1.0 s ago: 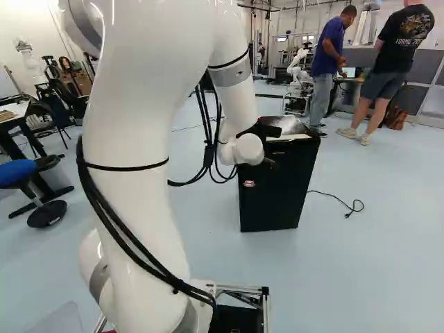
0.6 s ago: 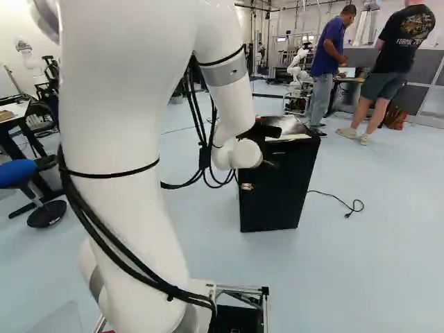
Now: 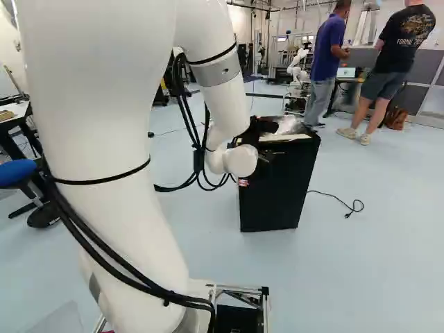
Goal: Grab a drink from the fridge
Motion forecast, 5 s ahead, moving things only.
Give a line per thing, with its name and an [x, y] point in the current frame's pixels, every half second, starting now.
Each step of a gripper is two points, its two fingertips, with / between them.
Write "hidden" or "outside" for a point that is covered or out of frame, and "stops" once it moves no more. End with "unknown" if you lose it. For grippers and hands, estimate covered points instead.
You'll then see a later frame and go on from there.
robot gripper: [243, 144]/[273, 146] [245, 139]/[274, 142] [248, 135]/[275, 137] [254, 134]/[280, 136] [257, 132]/[281, 134] [256, 128]/[279, 130] [256, 125]/[279, 128] [256, 123]/[278, 126] [257, 121]/[277, 124] [261, 120]/[272, 121] [263, 114]/[273, 115]

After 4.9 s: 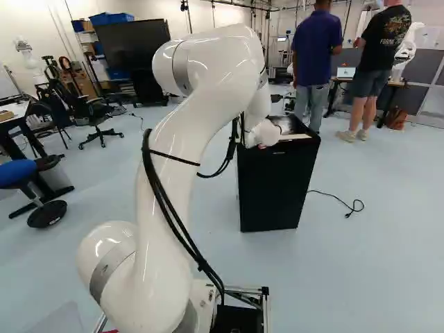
red drink can: hidden hidden hidden hidden hidden hidden hidden [216, 130] [210, 141] [205, 153] [204, 160]
robot gripper: [263, 114]/[273, 116] [262, 110]/[273, 112] [262, 106]/[272, 108] [258, 105]/[268, 107] [251, 106]/[262, 108] [240, 110]/[251, 111] [226, 115]/[238, 117] [214, 127]/[226, 128] [205, 140]/[217, 142] [199, 152]/[213, 153] [197, 159]/[211, 160]

